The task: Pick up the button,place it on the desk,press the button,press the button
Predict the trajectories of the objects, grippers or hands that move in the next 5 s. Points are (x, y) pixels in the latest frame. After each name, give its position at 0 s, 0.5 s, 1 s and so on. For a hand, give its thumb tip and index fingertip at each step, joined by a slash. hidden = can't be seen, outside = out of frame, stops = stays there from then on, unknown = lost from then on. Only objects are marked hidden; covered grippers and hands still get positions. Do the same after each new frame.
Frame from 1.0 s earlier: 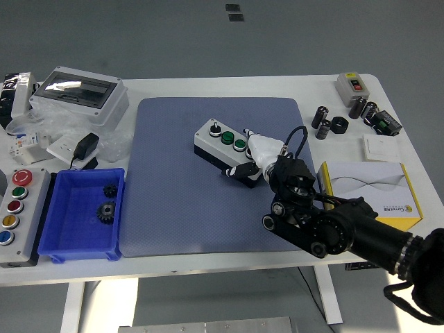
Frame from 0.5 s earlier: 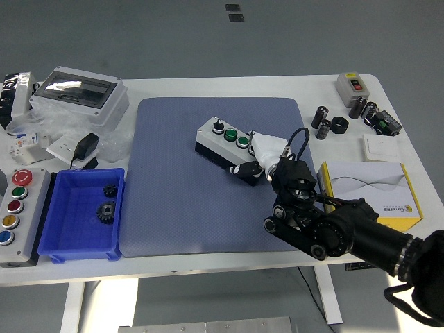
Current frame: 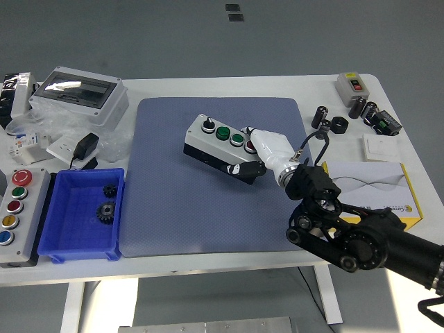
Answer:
grey push-button control box: (225, 148) (221, 191) (224, 198) (230, 195) (230, 195) (231, 196) (231, 196) (230, 196) (232, 197) (230, 199) (230, 200)
white five-fingered robot hand: (223, 169)/(241, 130) (229, 212)/(226, 165) (231, 217)/(228, 172) (237, 214)/(234, 170) (245, 207)/(233, 160) (252, 206)/(234, 162) (254, 204)/(234, 163) (251, 200)/(234, 160) (255, 206)/(237, 167) (257, 214)/(238, 173) (259, 215)/(241, 173)

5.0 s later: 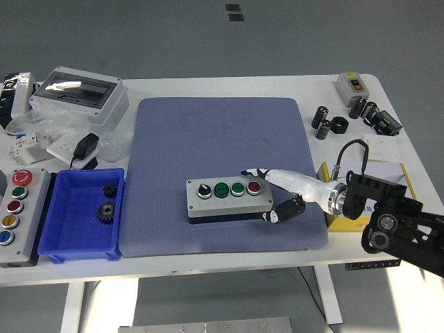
white five-fingered robot hand: (259, 215)/(241, 173) (259, 214)/(245, 171) (295, 171)/(282, 126) (271, 193)/(253, 165) (244, 202)/(228, 182) (249, 207)/(236, 187) (252, 197)/(239, 178) (252, 168)/(239, 150) (279, 107)/(275, 82) (361, 80)/(366, 54) (392, 86)/(371, 72)

